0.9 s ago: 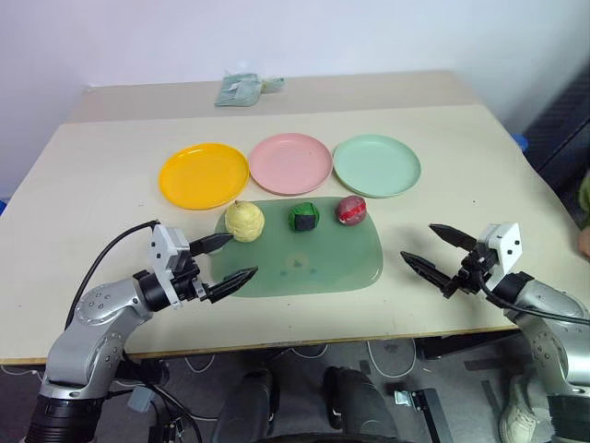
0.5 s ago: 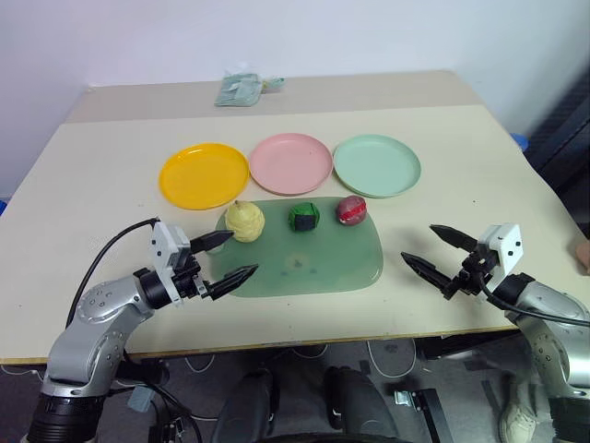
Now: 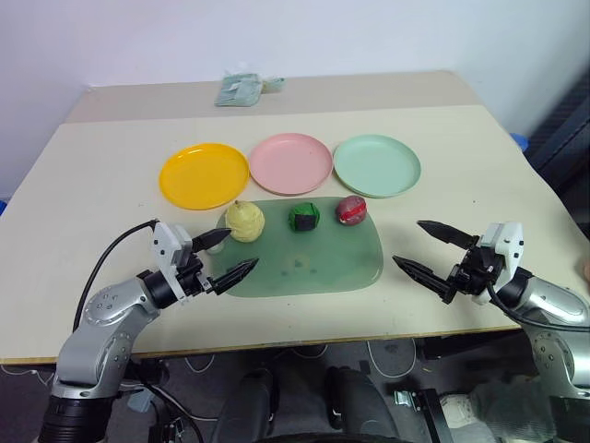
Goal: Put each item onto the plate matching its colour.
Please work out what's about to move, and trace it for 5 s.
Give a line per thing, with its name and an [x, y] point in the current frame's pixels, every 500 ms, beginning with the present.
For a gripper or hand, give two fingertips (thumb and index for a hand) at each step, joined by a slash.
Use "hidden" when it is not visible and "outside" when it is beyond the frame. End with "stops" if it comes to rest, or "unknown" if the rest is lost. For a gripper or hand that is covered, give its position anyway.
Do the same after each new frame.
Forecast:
pale yellow pear: [244, 221] [244, 221] [244, 219] [246, 214] [194, 164] [196, 168] [198, 172] [196, 172] [193, 174] [193, 174] [182, 176]
green ball with black patch: [304, 217] [304, 217] [304, 217] [304, 217] [304, 217] [303, 217] [301, 217] [300, 216] [299, 215] [294, 180] [364, 158]
red round fruit: [351, 210] [351, 210] [351, 210] [351, 210] [353, 210] [351, 210] [348, 209] hidden hidden [348, 207] [341, 205]
left gripper: [231, 230]/[259, 258] [217, 210]/[251, 228] [222, 199]/[256, 213] [230, 197]/[260, 206] [183, 150]/[205, 153] [208, 178]/[232, 191] [231, 208]/[256, 232] [229, 227]/[250, 257] [228, 237]/[250, 269] [227, 233]/[251, 264] [229, 226]/[254, 257]
right gripper: [417, 222]/[392, 257] [386, 213]/[369, 257] [385, 208]/[366, 249] [388, 209]/[368, 249] [388, 205]/[365, 245] [371, 198]/[348, 236] [349, 194]/[327, 230] [318, 197]/[299, 231] [303, 194]/[285, 226] [300, 165]/[285, 183] [366, 147]/[353, 160]
human hand: [587, 279]/[584, 269] [587, 281]/[583, 271] [586, 281]/[581, 270] [586, 281]/[581, 270] [587, 282]/[583, 272] [586, 282]/[579, 269] [585, 282]/[576, 267] [585, 285]/[575, 266] [584, 288]/[572, 264] [584, 288]/[572, 264] [578, 278]/[564, 254]

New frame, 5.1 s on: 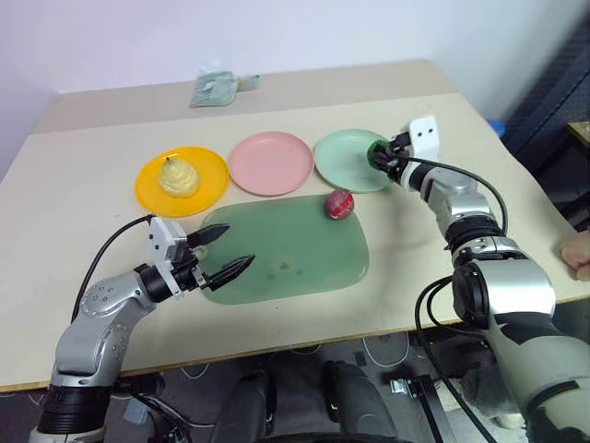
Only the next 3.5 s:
green ball with black patch: [382, 155] [376, 163] [373, 169] [375, 169] [376, 169] hidden [369, 166] [376, 168]
red round fruit: [339, 204] [341, 205] [344, 206] [344, 206] [341, 199] [280, 126] [287, 177] [299, 174]
left gripper: [230, 225]/[255, 256] [231, 226]/[255, 259] [233, 224]/[256, 258] [232, 232]/[254, 266] [230, 235]/[254, 268] [224, 232]/[250, 264] [210, 243]/[241, 273] [218, 218]/[250, 246]
right gripper: [383, 145]/[371, 157] [372, 162]/[355, 175] [362, 181]/[338, 195] [355, 188]/[331, 203] [348, 186]/[328, 197] [289, 113]/[266, 125] [291, 145]/[265, 159] [324, 150]/[299, 174]
human hand: [577, 276]/[561, 252] [579, 279]/[564, 254] [583, 282]/[568, 257] [584, 284]/[570, 258] [585, 285]/[571, 259] [583, 282]/[568, 258] [578, 277]/[562, 252] [586, 286]/[572, 260]

